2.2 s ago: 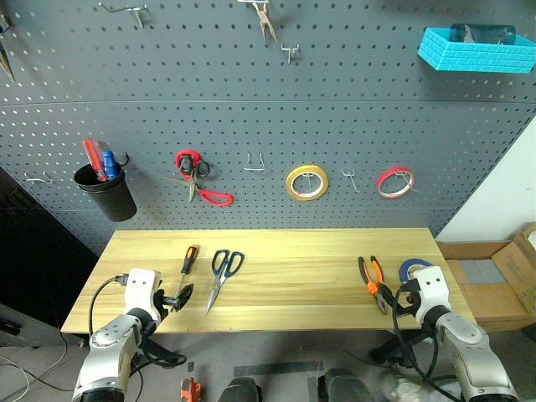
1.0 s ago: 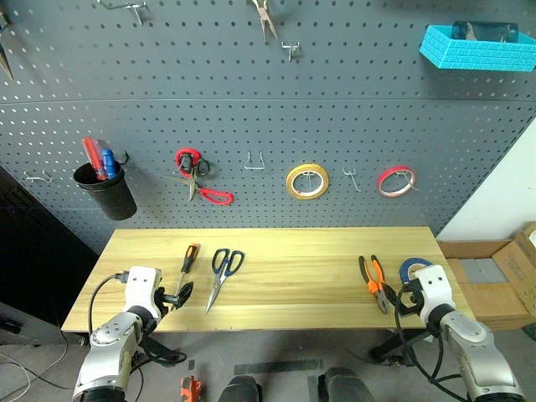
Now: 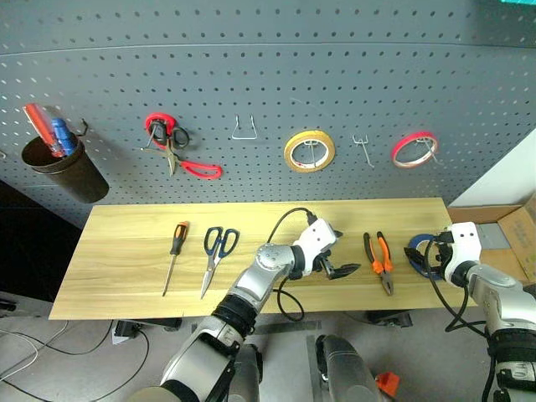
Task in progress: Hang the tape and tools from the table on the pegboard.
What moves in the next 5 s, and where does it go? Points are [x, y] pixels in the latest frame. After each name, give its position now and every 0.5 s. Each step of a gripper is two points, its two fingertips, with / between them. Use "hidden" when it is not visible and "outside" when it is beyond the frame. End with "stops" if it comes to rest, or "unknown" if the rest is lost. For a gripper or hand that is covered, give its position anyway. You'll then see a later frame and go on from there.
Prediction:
blue tape roll: [426, 254] [427, 248] [428, 243] [421, 245] [385, 222] [381, 197] [363, 191] [348, 189] [359, 180] [362, 171] [363, 168]
orange and black pliers: [380, 262] [380, 258] [380, 257] [381, 258] [375, 270] [375, 277] [375, 280] [375, 278] [379, 270] [383, 262] [387, 258]
blue-handled scissors: [216, 256] [214, 253] [214, 252] [214, 254] [217, 266] [220, 272] [221, 274] [220, 273] [220, 266] [218, 259] [217, 257]
orange and black screwdriver: [174, 255] [172, 251] [171, 250] [172, 253] [180, 263] [184, 269] [185, 271] [184, 270] [183, 263] [177, 258] [175, 255]
left gripper: [361, 265]/[343, 234] [373, 268]/[355, 235] [375, 267]/[357, 234] [364, 258]/[346, 226] [320, 247]/[295, 220] [311, 237]/[284, 213] [312, 232]/[284, 208] [301, 265]/[277, 238] [299, 291]/[280, 258] [300, 294]/[281, 261] [301, 295]/[282, 261]
right gripper: [404, 248]/[436, 243] [402, 248]/[433, 238] [409, 248]/[428, 242] [406, 258]/[415, 253] [365, 242]/[372, 233] [361, 219]/[368, 209] [352, 224]/[370, 203] [351, 252]/[372, 232] [363, 253]/[383, 243] [369, 239]/[389, 232] [373, 234]/[388, 229]

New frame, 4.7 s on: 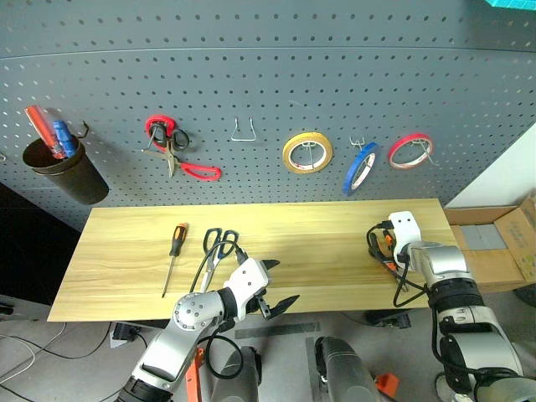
blue tape roll: [361, 168] [364, 168] [363, 167] [366, 173] [369, 180] [372, 183] [377, 176] [377, 171] [379, 169] [375, 168] [368, 164]
orange and black pliers: [384, 258] [389, 259] [343, 255] [309, 194] [275, 132] [249, 80] [258, 89] [264, 105] [263, 109] [258, 107] [248, 105]
blue-handled scissors: [216, 257] [217, 256] [215, 255] [221, 258] [227, 260] [231, 260] [229, 253] [228, 249] [227, 249] [224, 250] [218, 249]
orange and black screwdriver: [174, 256] [175, 255] [173, 255] [178, 256] [183, 258] [188, 257] [184, 250] [183, 246] [182, 247] [179, 248] [176, 247]
left gripper: [300, 296]/[281, 262] [302, 294]/[282, 260] [294, 276]/[267, 248] [281, 241]/[249, 219] [268, 206]/[232, 189] [258, 176]/[218, 164] [253, 178]/[214, 166] [250, 179]/[212, 168] [247, 187]/[209, 178] [229, 227]/[196, 227] [219, 271]/[188, 265]
right gripper: [371, 234]/[390, 228] [374, 234]/[387, 230] [322, 250]/[337, 239] [288, 187]/[309, 176] [253, 124]/[282, 112] [228, 70]/[262, 59] [237, 80]/[270, 69] [244, 96]/[276, 84] [252, 147]/[287, 125] [275, 214]/[298, 175] [273, 297]/[277, 247]

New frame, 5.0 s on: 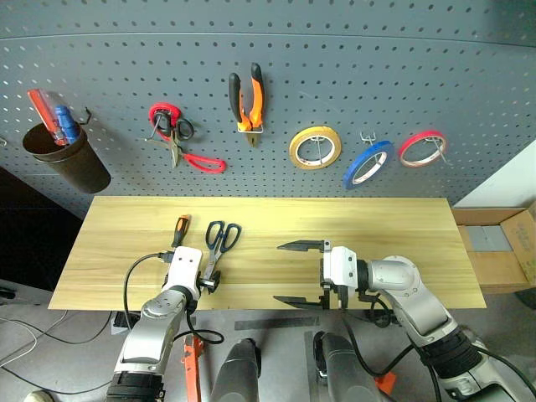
blue tape roll: [368, 164] [368, 164] [364, 163] [370, 164] [377, 178] [370, 188] [367, 188] [366, 189] [366, 189] [369, 177] [373, 164]
orange and black pliers: [248, 105] [249, 104] [244, 105] [247, 105] [265, 121] [268, 136] [266, 139] [266, 139] [265, 140] [259, 121] [253, 101]
blue-handled scissors: [218, 249] [218, 248] [212, 248] [217, 250] [208, 208] [191, 173] [198, 182] [199, 186] [202, 170] [190, 156] [178, 141]
orange and black screwdriver: [176, 247] [177, 247] [174, 248] [176, 247] [188, 253] [193, 258] [192, 260] [192, 260] [191, 261] [184, 253] [178, 245]
left gripper: [219, 271]/[188, 265] [225, 264]/[198, 259] [210, 261]/[202, 259] [216, 265]/[209, 263] [210, 231]/[199, 229] [196, 198]/[183, 196] [205, 203]/[193, 202] [206, 205]/[194, 204] [218, 199]/[181, 199] [209, 213]/[174, 213] [200, 228]/[166, 227]
right gripper: [273, 297]/[277, 247] [268, 290]/[273, 241] [266, 284]/[272, 236] [276, 270]/[286, 225] [271, 235]/[287, 190] [269, 222]/[289, 180] [271, 221]/[291, 180] [272, 222]/[293, 181] [272, 223]/[293, 181] [254, 241]/[271, 197] [236, 260]/[249, 213]

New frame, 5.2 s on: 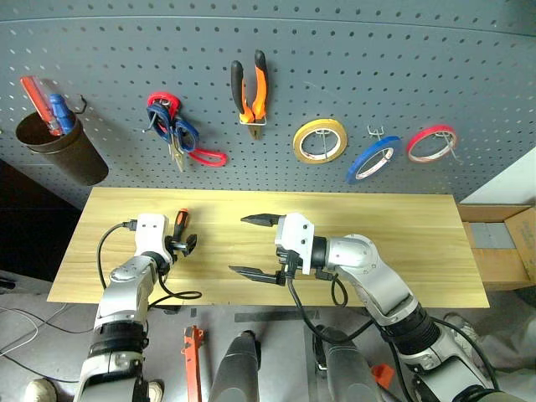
blue tape roll: [374, 159] [376, 158] [377, 159] [378, 159] [378, 169] [376, 173] [370, 169] [369, 168] [369, 169] [370, 170] [371, 173]
orange and black pliers: [250, 94] [251, 91] [251, 92] [251, 92] [264, 104] [268, 111] [258, 107] [254, 106] [257, 108] [261, 110] [262, 114]
blue-handled scissors: [173, 136] [170, 134] [171, 135] [171, 136] [190, 141] [197, 145] [187, 144] [182, 143] [187, 144] [192, 146] [196, 149]
orange and black screwdriver: [175, 241] [172, 237] [170, 234] [167, 230] [100, 121] [55, 41] [80, 100] [69, 127] [83, 130] [96, 131] [105, 134]
left gripper: [196, 234]/[163, 232] [189, 228]/[164, 225] [183, 221]/[166, 219] [177, 214]/[168, 213] [107, 105]/[96, 103] [59, 25]/[47, 23] [87, 89]/[75, 89] [81, 109]/[49, 111] [134, 146]/[99, 148] [198, 191]/[163, 192] [250, 230]/[217, 229]
right gripper: [229, 267]/[240, 219] [230, 260]/[243, 213] [232, 251]/[247, 204] [234, 241]/[250, 195] [219, 201]/[243, 158] [208, 172]/[237, 131] [218, 180]/[245, 142] [218, 185]/[245, 145] [249, 199]/[277, 167] [288, 216]/[318, 195] [333, 228]/[365, 220]

